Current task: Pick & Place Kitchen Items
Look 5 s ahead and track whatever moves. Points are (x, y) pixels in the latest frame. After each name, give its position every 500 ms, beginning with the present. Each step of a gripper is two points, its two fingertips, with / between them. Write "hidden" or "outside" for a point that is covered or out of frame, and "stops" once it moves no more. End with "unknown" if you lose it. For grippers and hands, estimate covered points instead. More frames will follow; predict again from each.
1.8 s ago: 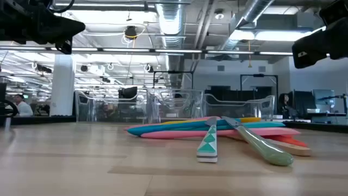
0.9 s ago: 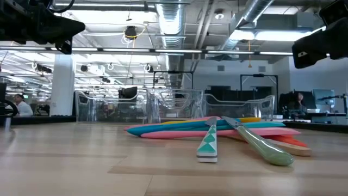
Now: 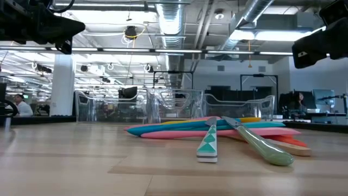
robot's left gripper: (85, 28)/(85, 28) (85, 28)/(85, 28) (85, 28)/(85, 28) (85, 26)/(85, 25) (85, 25)/(85, 25) (85, 24)/(85, 24) (85, 24)/(85, 24) (85, 24)/(85, 23) (85, 6)/(85, 6) (108, 2)/(108, 2) (163, 5)/(163, 5)

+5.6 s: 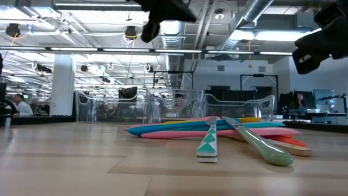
robot's left gripper: (195, 22)/(195, 22) (205, 6)/(205, 6) (241, 38)/(241, 38) (207, 76)/(207, 76) (247, 29)/(247, 29) (236, 72)/(236, 72) (251, 39)/(251, 39) (211, 57)/(211, 57) (201, 93)/(211, 88) (190, 113)/(212, 104) (199, 130)/(220, 120)
robot's right gripper: (297, 43)/(296, 44) (297, 44)/(296, 44) (297, 44)/(296, 45) (296, 48)/(296, 49) (292, 52)/(291, 52) stops

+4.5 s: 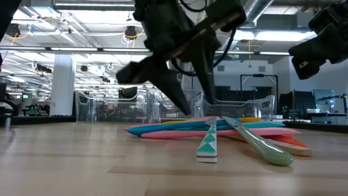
knife with green and white patterned handle: (209, 139) (209, 139) (209, 139) (199, 139) (194, 119) (193, 57) hidden (174, 7) (174, 30) (175, 54) (176, 78)
knife with olive green handle: (259, 143) (259, 143) (259, 143) (261, 144) (268, 145) (277, 149) stops
robot's left gripper: (190, 113)/(212, 104) (199, 130)/(220, 120) (202, 130)/(222, 120) (210, 144)/(227, 135) (215, 137)/(216, 136) (214, 29)/(214, 28) outside outside (192, 25)/(192, 25) (183, 49)/(183, 49) (181, 74)/(182, 74)

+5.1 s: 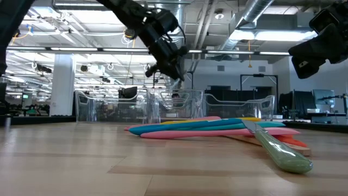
knife with green and white patterned handle: (176, 83) (173, 96) (154, 82) (124, 76) (108, 89) (105, 103) (106, 109) (107, 112) (107, 118) (107, 121) (107, 121)
robot's left gripper: (182, 81)/(182, 80) (181, 92)/(181, 92) (163, 76)/(163, 76) (130, 80)/(130, 80) (115, 90)/(115, 90) (120, 102)/(120, 102) (113, 111)/(113, 111) (118, 109)/(119, 110) (125, 101)/(125, 101) (137, 56)/(137, 56) (161, 38)/(161, 38)
robot's right gripper: (290, 53)/(290, 53) (290, 53)/(290, 53) (290, 53)/(290, 53) (281, 56)/(281, 56) (280, 57)/(280, 57) (275, 60)/(275, 60) stops

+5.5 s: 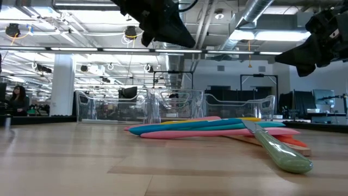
robot's left gripper: (194, 46)/(194, 46) (225, 29)/(225, 29) (221, 19)/(221, 18) (246, 19)/(246, 19) (245, 23)/(246, 22) (244, 37)/(244, 37) (249, 46)/(249, 46) (226, 80)/(226, 80) (165, 60)/(165, 60) (132, 57)/(132, 57) (133, 42)/(133, 42)
robot's right gripper: (275, 59)/(275, 60) (277, 58)/(277, 59) (284, 54)/(284, 54) (289, 50)/(289, 50) (292, 45)/(292, 45) (288, 59)/(288, 59) (300, 65)/(300, 65) (279, 88)/(279, 88) (251, 97)/(251, 97) (253, 107)/(253, 107) (260, 108)/(260, 108)

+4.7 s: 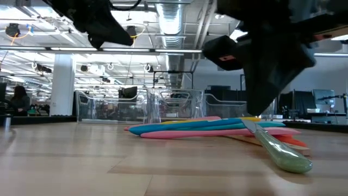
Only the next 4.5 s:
knife with olive green handle: (277, 149) (277, 149) (277, 149) (277, 149) (277, 149) (277, 149) (277, 149) (277, 149) (277, 149) (284, 150)
robot's left gripper: (133, 45)/(133, 45) (133, 43)/(133, 43) (133, 43)/(133, 42) (133, 43)/(133, 42) (133, 43)/(133, 42) (128, 52)/(128, 52) (125, 59)/(125, 58) stops
robot's right gripper: (253, 113)/(253, 113) (255, 108)/(254, 108) (268, 112)/(247, 109) (262, 112)/(236, 110) (266, 114)/(240, 111) (264, 114)/(238, 111) (254, 114)/(231, 111) (257, 114)/(232, 111) (267, 126)/(239, 122) (275, 137)/(246, 133)

